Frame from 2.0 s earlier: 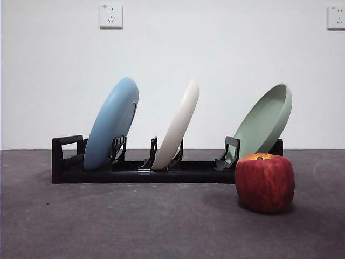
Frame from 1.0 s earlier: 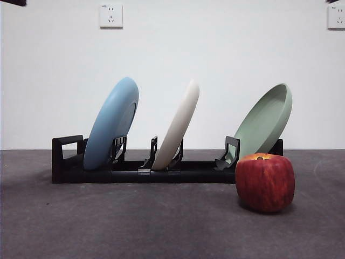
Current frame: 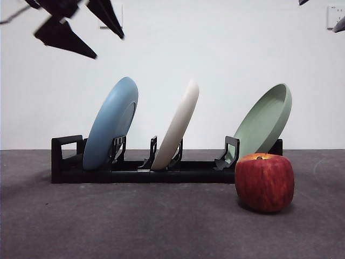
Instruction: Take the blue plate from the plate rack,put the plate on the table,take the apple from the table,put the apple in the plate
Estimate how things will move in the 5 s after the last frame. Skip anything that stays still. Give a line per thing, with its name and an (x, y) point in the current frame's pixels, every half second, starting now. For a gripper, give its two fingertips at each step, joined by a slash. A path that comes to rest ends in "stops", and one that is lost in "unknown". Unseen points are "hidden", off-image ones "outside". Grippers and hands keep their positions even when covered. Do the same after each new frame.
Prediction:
blue plate: (111, 124) (111, 123) (115, 94) (80, 11) (74, 3) (100, 164) (146, 195) (138, 200) stops
red apple: (265, 182) (265, 182) (265, 182) (265, 182) (265, 182) (265, 182) (265, 182) (265, 182) (265, 182) (264, 182) (229, 162)
left gripper: (96, 57)/(123, 38) (113, 98)/(137, 88) (121, 57)/(135, 60) outside outside (138, 159)/(145, 162) (175, 180)/(186, 188) (140, 69)/(172, 75) outside outside outside
right gripper: (300, 4)/(333, 31) (300, 4)/(333, 31) (300, 4)/(333, 31) (300, 4)/(333, 31) (300, 4)/(333, 31) (300, 4)/(333, 31) (296, 8)/(330, 35) (276, 24)/(315, 57) (245, 138)/(298, 147) (233, 185)/(293, 185) (202, 164)/(255, 157)

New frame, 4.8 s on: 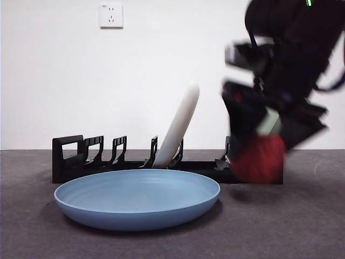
red apple: (258, 158) (180, 167) (147, 176) (144, 179) stops
left gripper: outside outside outside outside outside outside (55, 39)/(58, 32) (45, 43)/(49, 36) outside outside outside
right gripper: (230, 160)/(284, 152) (153, 171)/(206, 165) (118, 179)/(174, 174) (115, 87)/(171, 101) outside outside (266, 28)/(269, 34) stops

